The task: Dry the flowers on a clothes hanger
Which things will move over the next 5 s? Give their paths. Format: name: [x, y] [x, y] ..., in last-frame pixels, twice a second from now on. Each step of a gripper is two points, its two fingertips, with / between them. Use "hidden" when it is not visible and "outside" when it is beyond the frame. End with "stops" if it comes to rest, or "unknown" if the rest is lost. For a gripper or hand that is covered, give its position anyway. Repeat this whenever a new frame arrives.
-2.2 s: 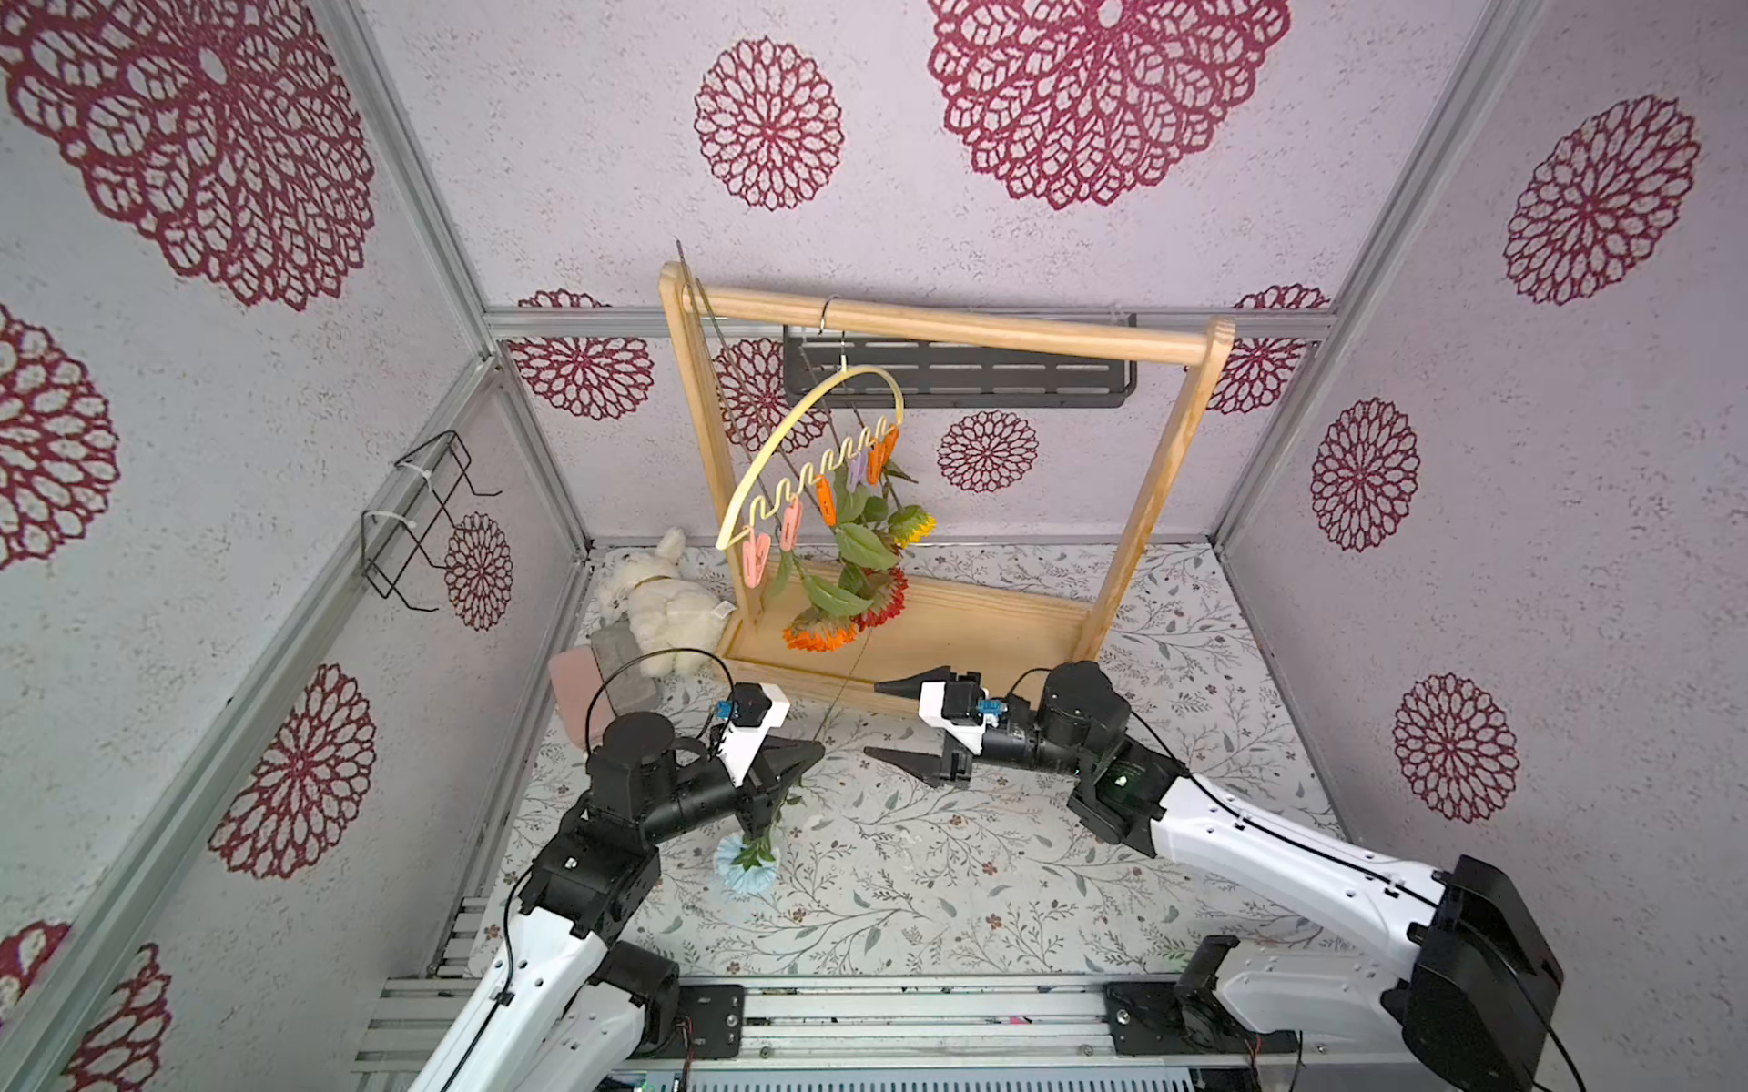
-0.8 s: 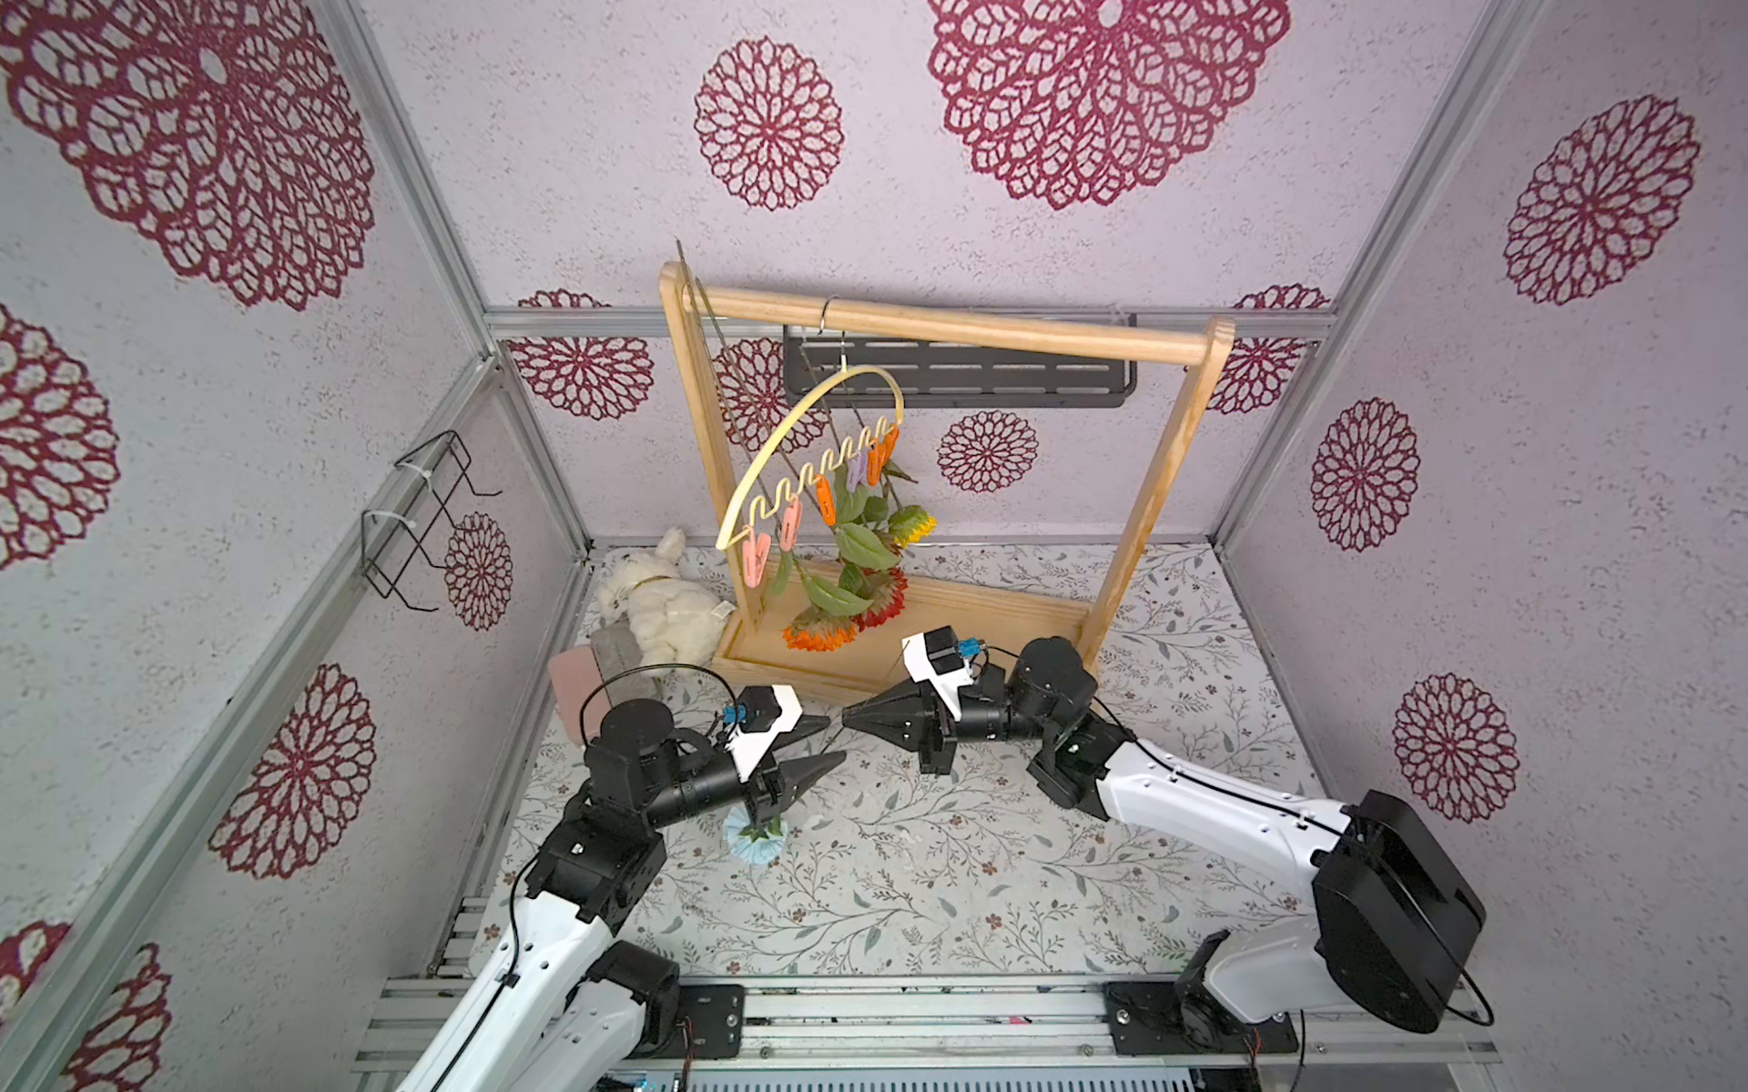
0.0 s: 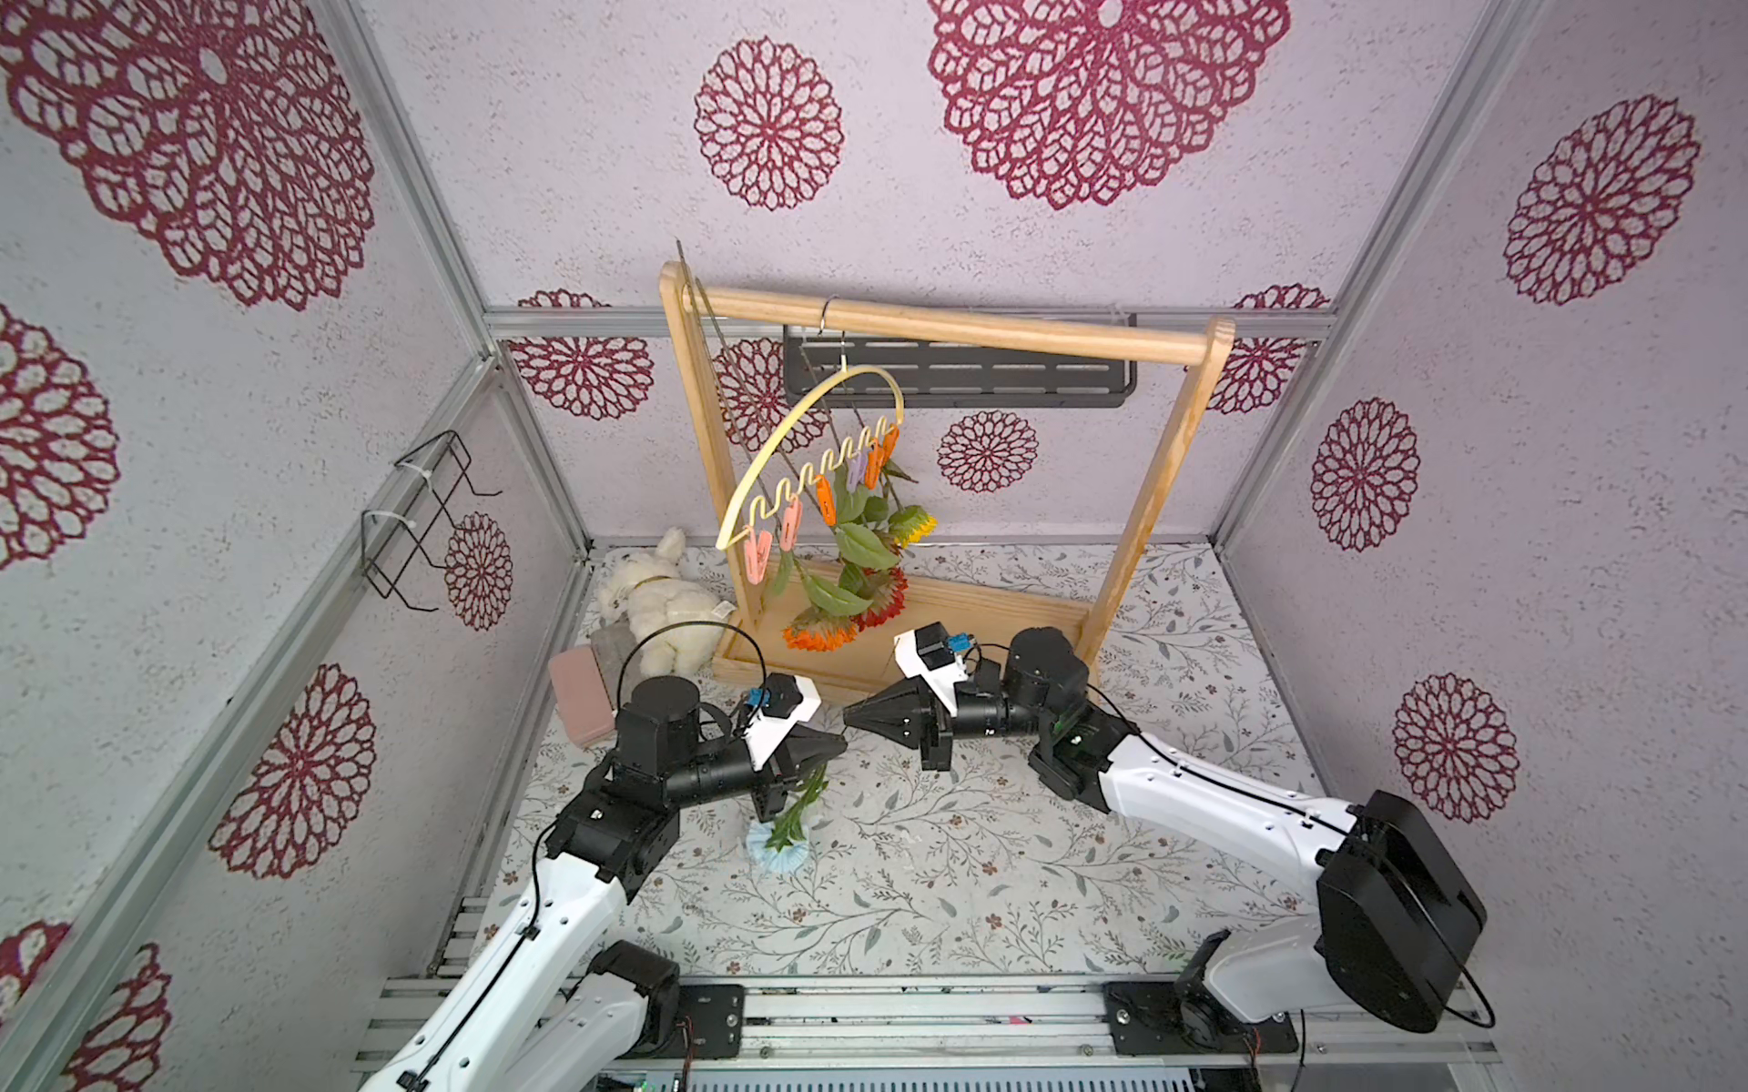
light blue flower: [797, 800] [795, 797] [724, 743] [704, 712] [724, 657] [738, 626] stops
robot's left gripper: [845, 745]/[846, 747] [832, 734]/[833, 737] [736, 676]/[739, 678] [656, 626]/[658, 625] [692, 569]/[693, 568] [711, 527]/[712, 526] [718, 523]/[719, 522] [721, 526]/[721, 525] stops
robot's right gripper: [845, 717]/[845, 716] [848, 713]/[850, 671] [834, 617]/[851, 574] [799, 576]/[821, 546] [770, 559]/[796, 538] [753, 560]/[778, 542] [734, 548]/[759, 527] [730, 550]/[751, 535] [739, 571]/[764, 554] [740, 562]/[768, 542] [743, 544]/[769, 525]

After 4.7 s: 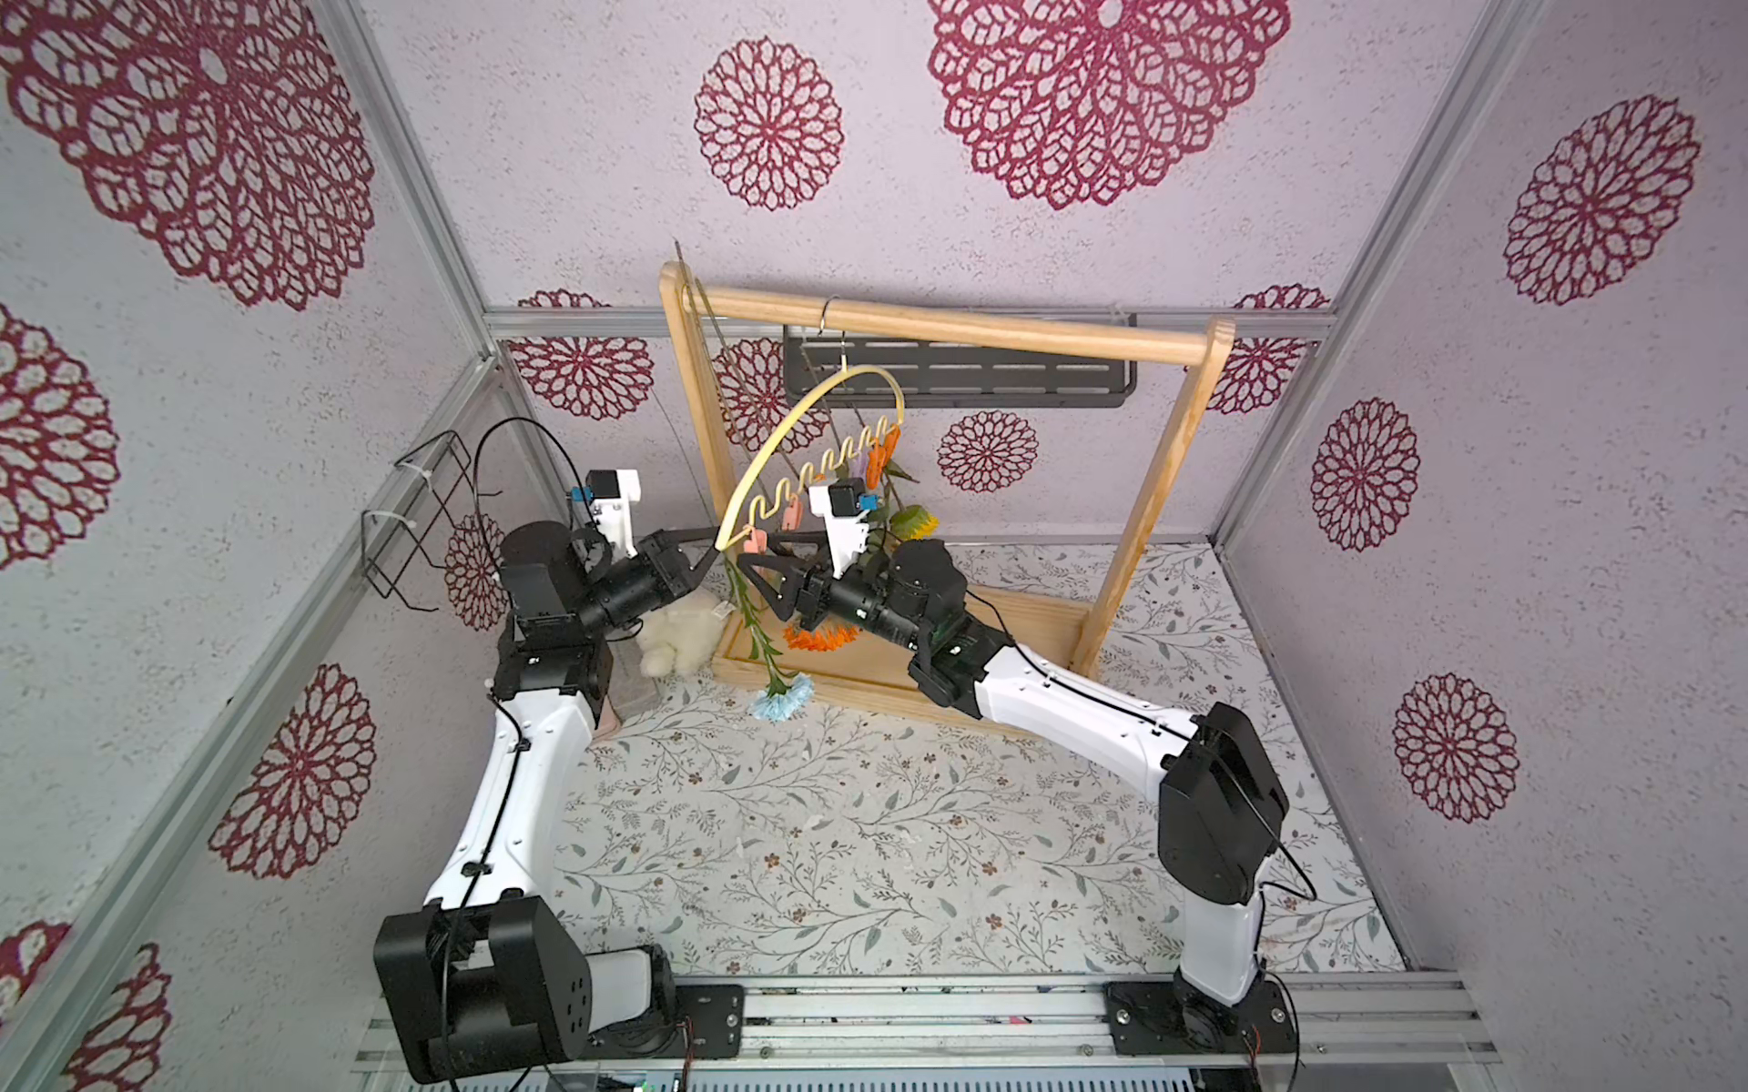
light blue flower: [751, 625] [751, 625] [751, 621] [751, 620] [751, 620] [751, 622] [751, 622] [759, 621] [769, 603] stops
robot's right gripper: [741, 556]/[769, 537] [746, 539]/[765, 524] [741, 544]/[765, 524] [744, 545]/[766, 524] [745, 558]/[765, 535] [741, 553]/[757, 533] [742, 541]/[750, 532] [745, 536]/[751, 528] [746, 533]/[751, 527] [750, 520]/[754, 517] [767, 544]/[782, 530]

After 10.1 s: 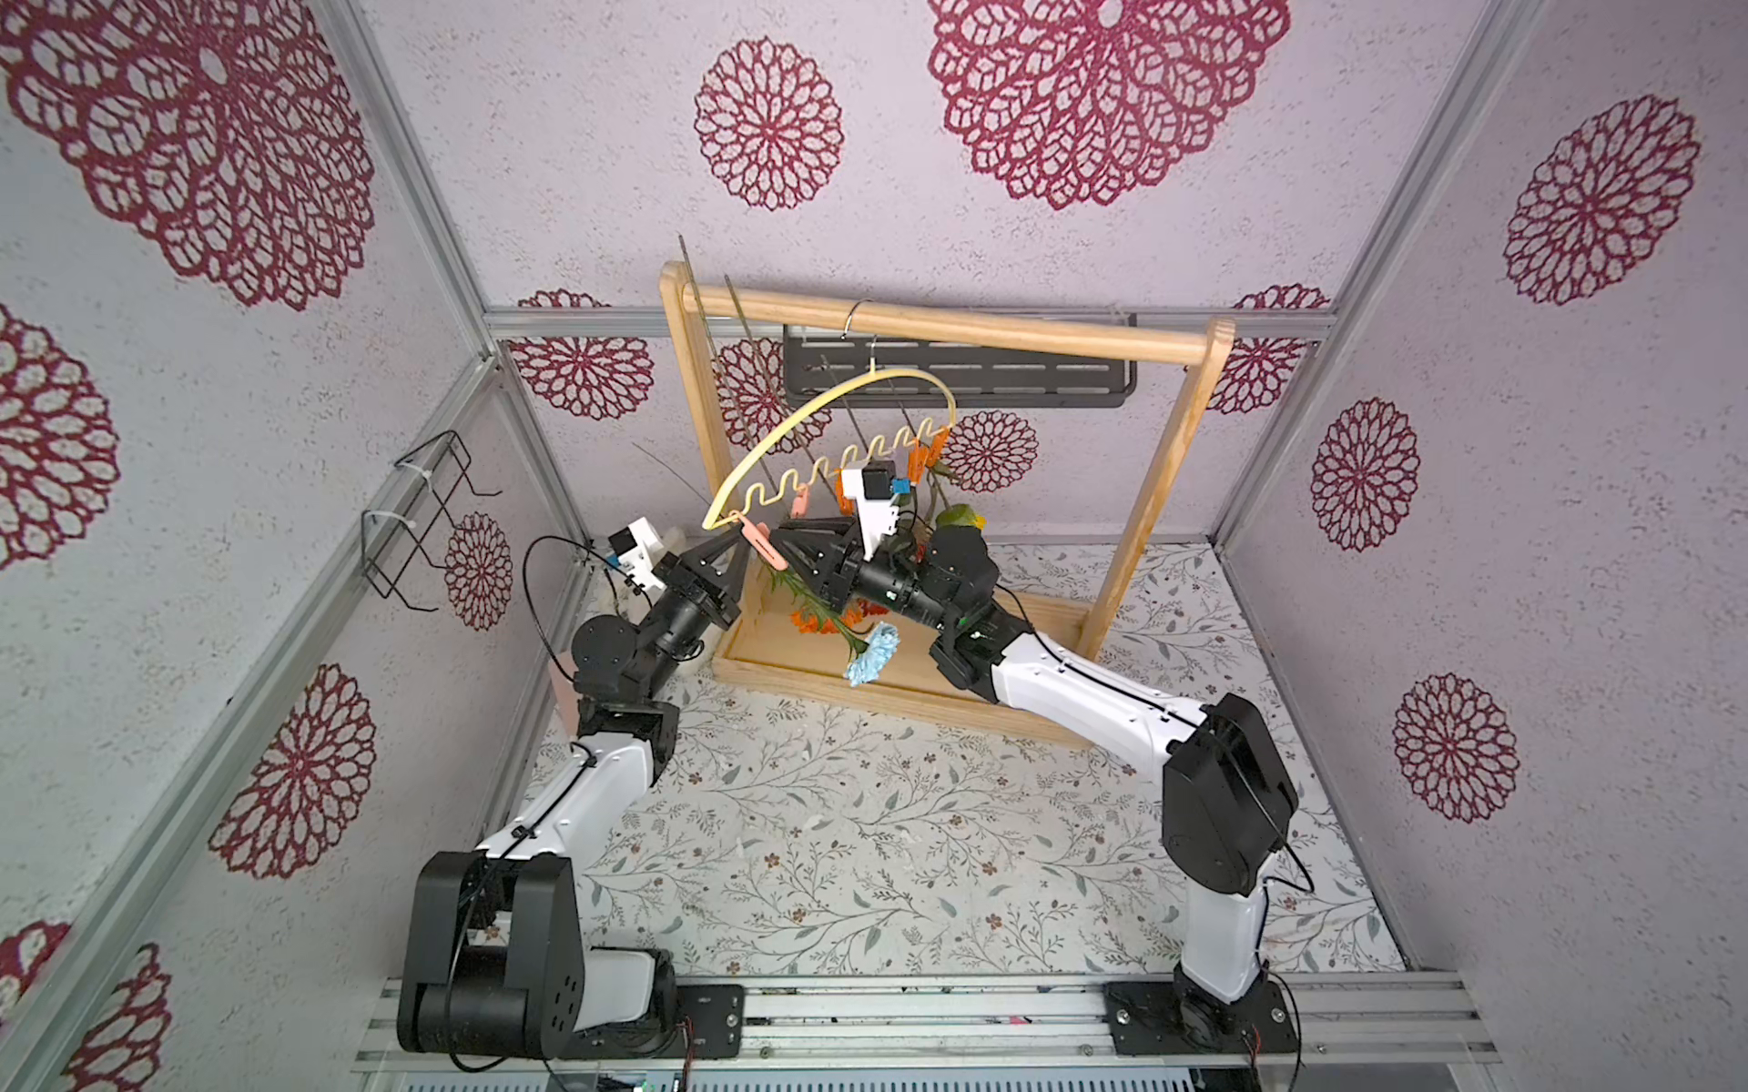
robot's right gripper: [772, 534]/[781, 524] [773, 512]/[790, 486] [754, 543]/[774, 531] [753, 542]/[773, 534] [755, 537]/[775, 531] [767, 537]/[786, 532] [760, 536]/[781, 531] [754, 539]/[774, 533] stops

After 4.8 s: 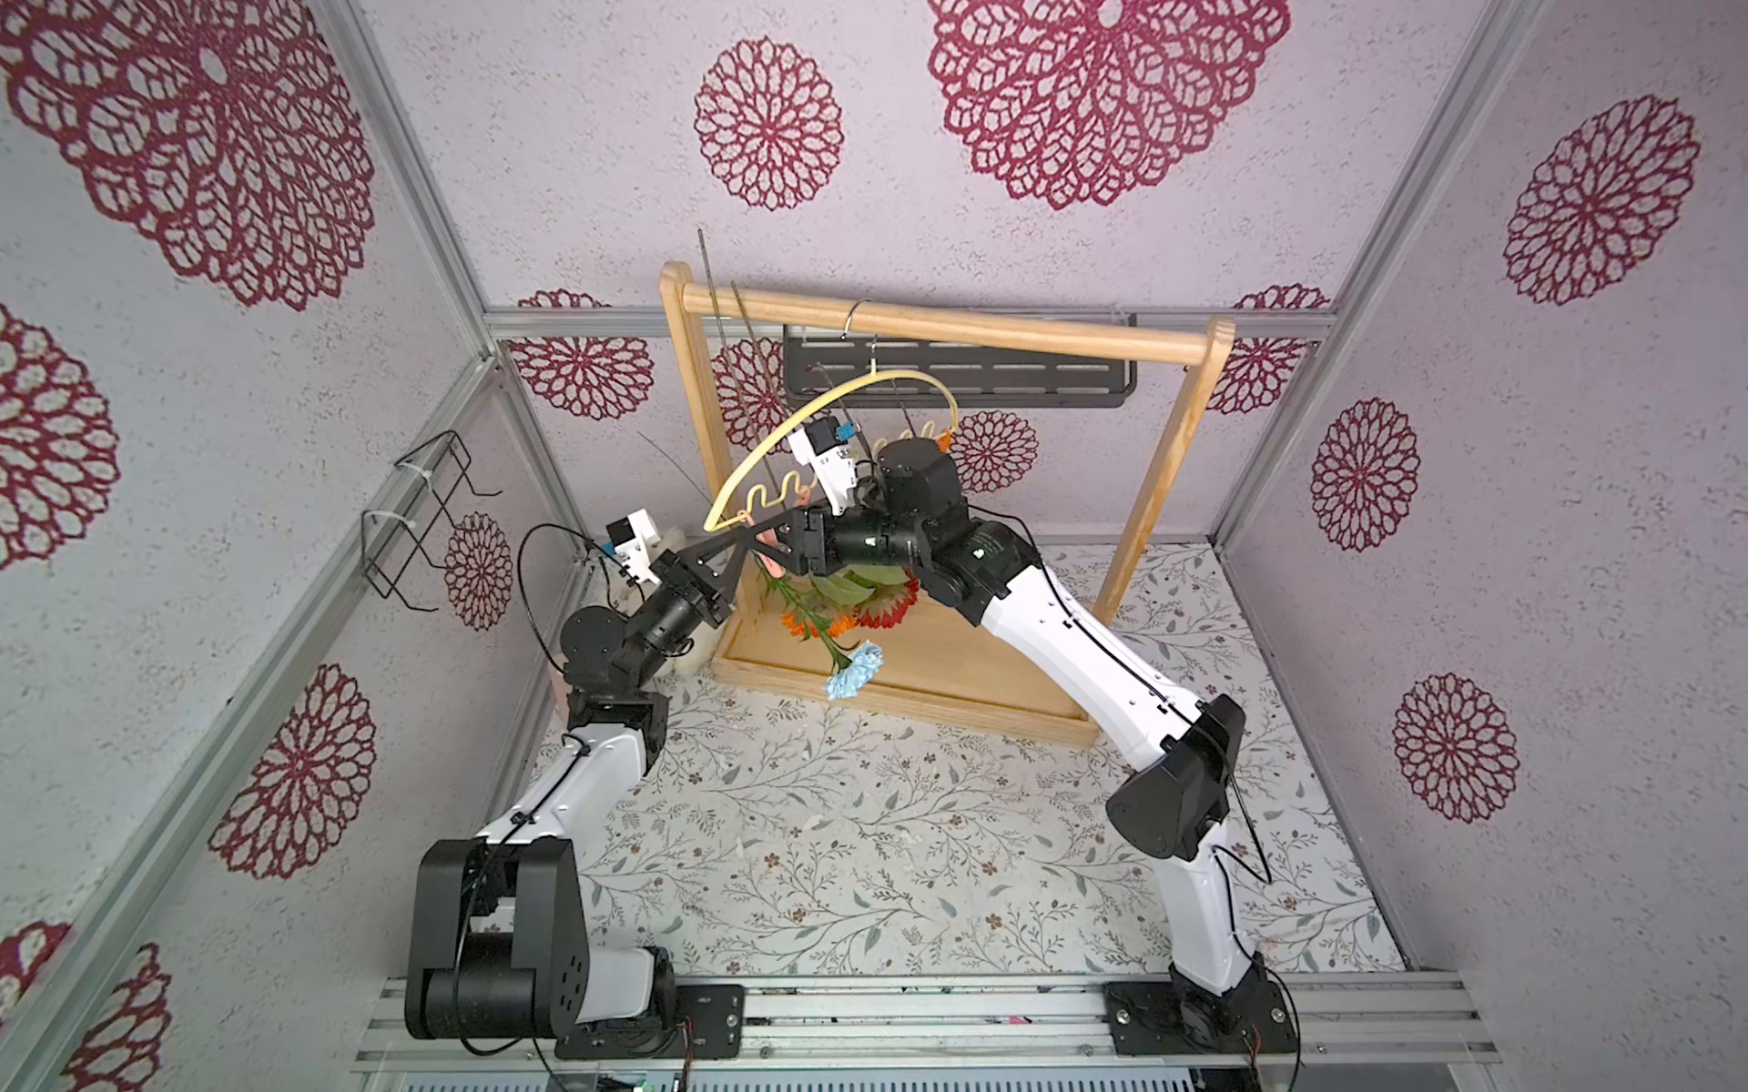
robot's left gripper: [745, 532]/[744, 531] [744, 532]/[743, 531] [732, 537]/[731, 535] [727, 535]/[726, 534] [729, 536]/[728, 535] [728, 540]/[723, 525] [685, 559]/[686, 523] [606, 643]/[655, 604] [619, 712]/[687, 694] [618, 687]/[685, 675] [607, 673]/[673, 659]
robot's right gripper: [743, 537]/[764, 530] [744, 539]/[758, 534] [740, 544]/[749, 539] [742, 544]/[755, 537] [739, 546]/[760, 533] [780, 573]/[804, 558] [870, 622]/[893, 597] [1028, 666]/[1097, 643] [1088, 708]/[1159, 702] [1095, 712]/[1164, 704] [1104, 692]/[1172, 686]

